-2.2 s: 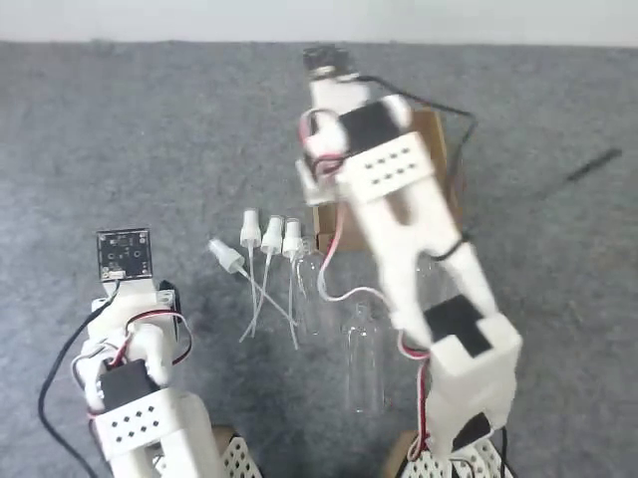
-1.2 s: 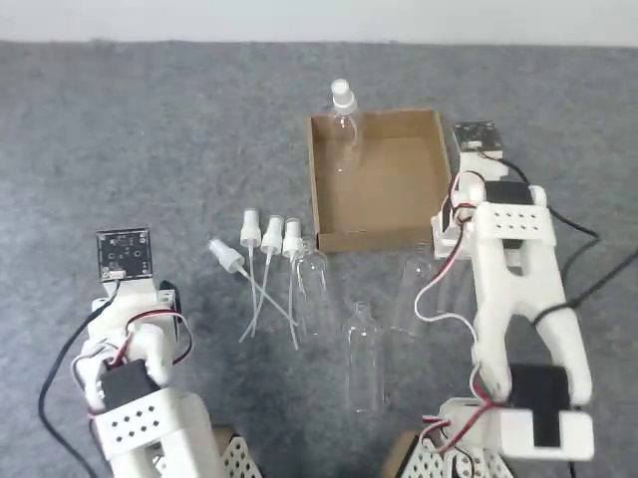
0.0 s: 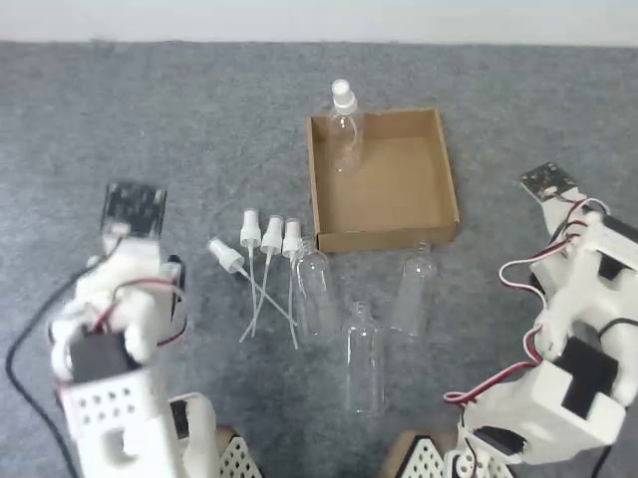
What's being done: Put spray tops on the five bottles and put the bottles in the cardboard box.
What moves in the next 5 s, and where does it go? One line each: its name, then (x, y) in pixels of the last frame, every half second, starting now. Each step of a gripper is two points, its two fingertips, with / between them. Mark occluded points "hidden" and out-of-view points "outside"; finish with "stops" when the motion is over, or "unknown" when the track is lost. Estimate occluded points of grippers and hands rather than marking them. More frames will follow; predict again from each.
white spray top with tube: (245, 274) (245, 274) (244, 280) (227, 282) (211, 290) (205, 298) (203, 301) (199, 296) (183, 260) (158, 205) (165, 161)
clear plastic bottle: (560, 299) (564, 304) (564, 304) (565, 304) (566, 305) hidden hidden hidden hidden hidden (289, 264)
left gripper: (158, 263)/(174, 259) (197, 249)/(221, 242) (206, 255)/(228, 245) (210, 253)/(226, 247) (203, 244)/(220, 242) (200, 240)/(218, 240) (200, 241)/(218, 241) (197, 234)/(215, 234) (176, 192)/(198, 192) (128, 138)/(159, 135) (115, 98)/(146, 88)
right gripper: (536, 279)/(568, 263) (536, 282)/(568, 265) (536, 282)/(568, 265) (537, 282)/(569, 265) (540, 283)/(573, 269) (541, 284)/(574, 277) (534, 285)/(569, 284) (524, 273)/(560, 275) (465, 225)/(503, 219) (298, 255)/(336, 225) (257, 276)/(296, 242)

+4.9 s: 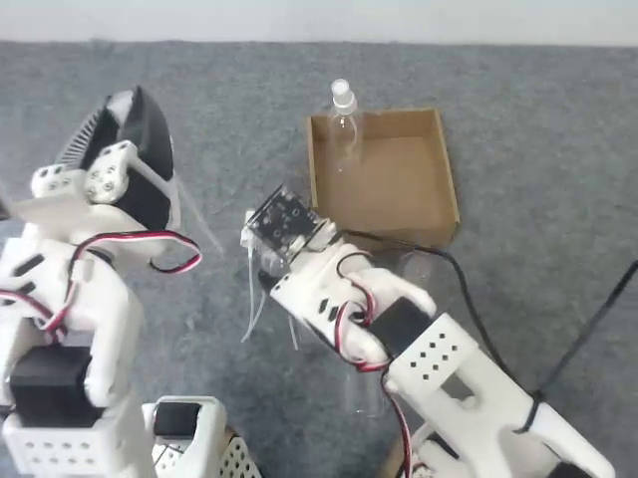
white spray top with tube: (159, 161) (188, 157) (206, 177) (244, 205) (267, 219) (271, 223) (271, 224) (280, 205) (295, 172) (274, 129) (292, 144)
clear plastic bottle: (291, 261) (279, 279) (281, 280) (286, 263) (296, 259) (298, 259) (299, 259) (303, 240) (309, 208) (289, 167) (306, 182)
left gripper: (108, 99)/(139, 88) (147, 98)/(175, 90) (168, 125)/(195, 117) (210, 155)/(235, 151) (241, 168)/(267, 169) (247, 168)/(275, 172) (249, 167)/(279, 172) (230, 182)/(266, 187) (198, 208)/(241, 211) (232, 226)/(298, 245) (231, 218)/(296, 236)
right gripper: (260, 273)/(299, 239) (244, 290)/(283, 254) (246, 292)/(285, 256) (241, 268)/(278, 227) (257, 263)/(283, 218) (260, 263)/(287, 218) (260, 263)/(291, 219) (263, 238)/(300, 200) (271, 196)/(314, 168) (249, 153)/(296, 131) (269, 172)/(316, 148)

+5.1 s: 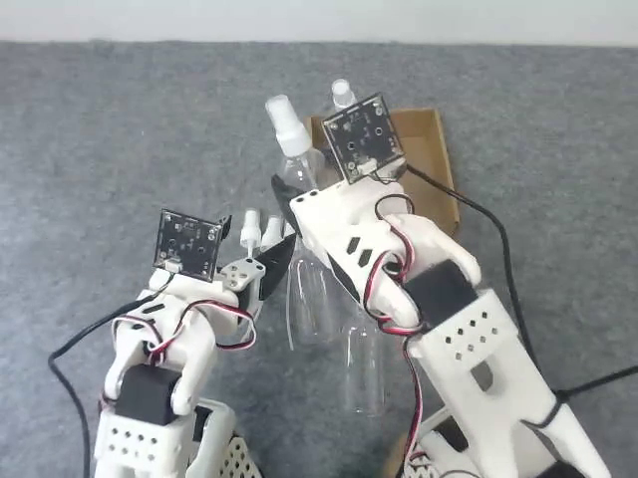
white spray top with tube: (296, 147) (283, 151) (286, 159) (377, 127) (394, 114) (410, 102) (414, 100) (412, 101) (413, 103) (416, 106) (417, 108)
clear plastic bottle: (309, 185) (295, 189) (296, 194) (380, 160) (396, 147) (412, 134) (416, 131) (414, 131) (414, 133) stops
right gripper: (273, 176)/(320, 151) (258, 175)/(305, 150) (256, 179)/(304, 151) (342, 138)/(396, 122) (361, 123)/(411, 113) (380, 109)/(426, 104) (386, 108)/(431, 104) (385, 109)/(428, 105) (386, 108)/(432, 105) (391, 108)/(438, 105) (392, 108)/(441, 106)

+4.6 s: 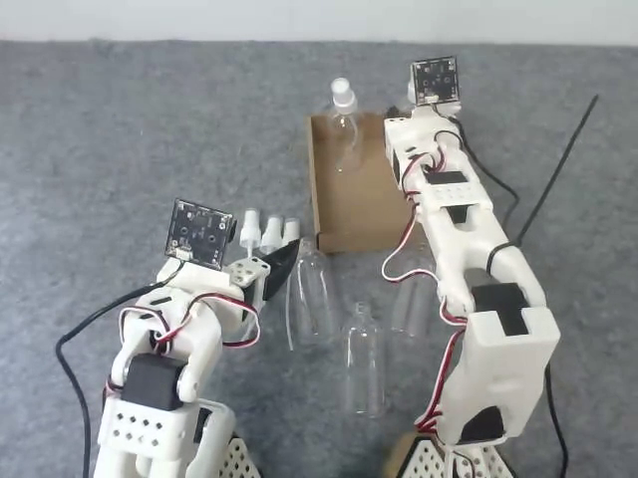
clear plastic bottle: (415, 291) (415, 291) (415, 291) (415, 291) (415, 291) (415, 291) (421, 294) (433, 299) (520, 292) (568, 289) (574, 289)
left gripper: (236, 220)/(300, 239) (236, 220)/(300, 239) (236, 220)/(300, 239) (236, 220)/(300, 239) (236, 220)/(300, 239) (236, 220)/(300, 239) (235, 220)/(299, 239) (233, 220)/(296, 238) (211, 219)/(259, 225) (229, 213)/(268, 219) (230, 221)/(252, 224)
right gripper: (392, 108)/(440, 106) (392, 107)/(442, 106) (395, 102)/(450, 100) (397, 96)/(455, 93) (391, 167)/(445, 162) (385, 238)/(435, 231) (395, 283)/(438, 277) (415, 311)/(451, 307) (512, 319)/(545, 306) (555, 321)/(590, 309) (560, 315)/(595, 308)

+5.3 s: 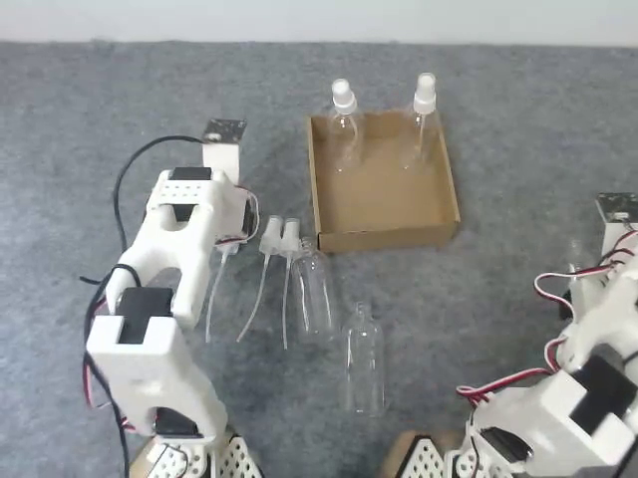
white spray top with tube: (221, 269) (219, 291) (215, 291) (212, 292) (209, 296) (209, 307) (209, 304) (208, 300) (200, 272) (192, 204) (177, 181)
clear plastic bottle: (583, 287) (583, 284) (582, 284) (581, 284) (581, 283) (581, 276) (568, 267) (568, 267) hidden (323, 249) (292, 271)
left gripper: (226, 225)/(243, 229) (226, 247)/(244, 252) (221, 242)/(239, 247) (216, 237)/(234, 241) (211, 236)/(230, 240) (209, 248)/(228, 251) (209, 246)/(228, 249) (207, 240)/(227, 243) (198, 203)/(220, 205) (172, 136)/(203, 135) (128, 117)/(161, 105)
right gripper: (563, 309)/(599, 307) (565, 307)/(600, 305) (561, 309)/(596, 307) (556, 311)/(592, 309) (552, 300)/(588, 298) (546, 253)/(582, 252) (533, 271)/(568, 273) (519, 263)/(555, 265) (457, 223)/(496, 213) (296, 257)/(336, 225) (263, 282)/(301, 247)

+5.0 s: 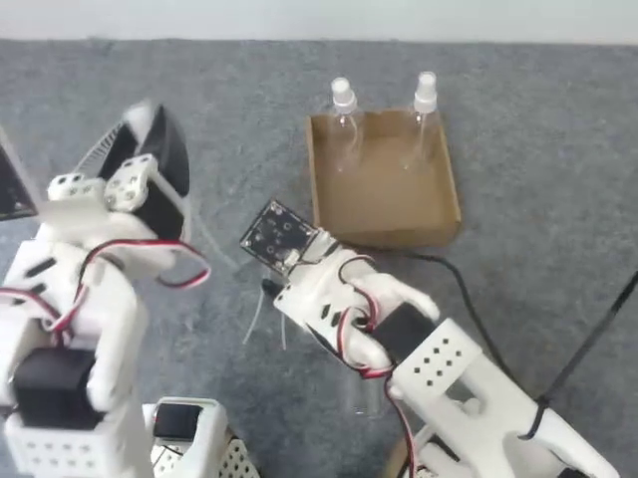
white spray top with tube: (177, 181) (196, 161) (242, 189) (264, 216) (283, 226) (285, 230) (286, 232) (288, 231) (298, 172) (274, 146) (275, 152)
clear plastic bottle: (292, 271) (294, 271) (297, 272) (304, 274) (309, 271) (306, 265) (306, 264) (308, 263) (314, 208) (290, 181) (293, 188)
left gripper: (128, 117)/(161, 105) (143, 103)/(175, 89) (203, 141)/(233, 131) (231, 173)/(259, 167) (250, 177)/(280, 177) (217, 152)/(252, 153) (225, 160)/(255, 163) (205, 175)/(240, 176) (212, 205)/(260, 214) (230, 220)/(293, 243) (226, 219)/(294, 241)
right gripper: (263, 282)/(301, 247) (262, 275)/(301, 239) (264, 277)/(302, 239) (269, 278)/(301, 234) (271, 270)/(301, 227) (268, 259)/(305, 224) (269, 255)/(309, 225) (270, 253)/(311, 224) (277, 195)/(324, 171) (256, 175)/(303, 152) (258, 183)/(306, 157)

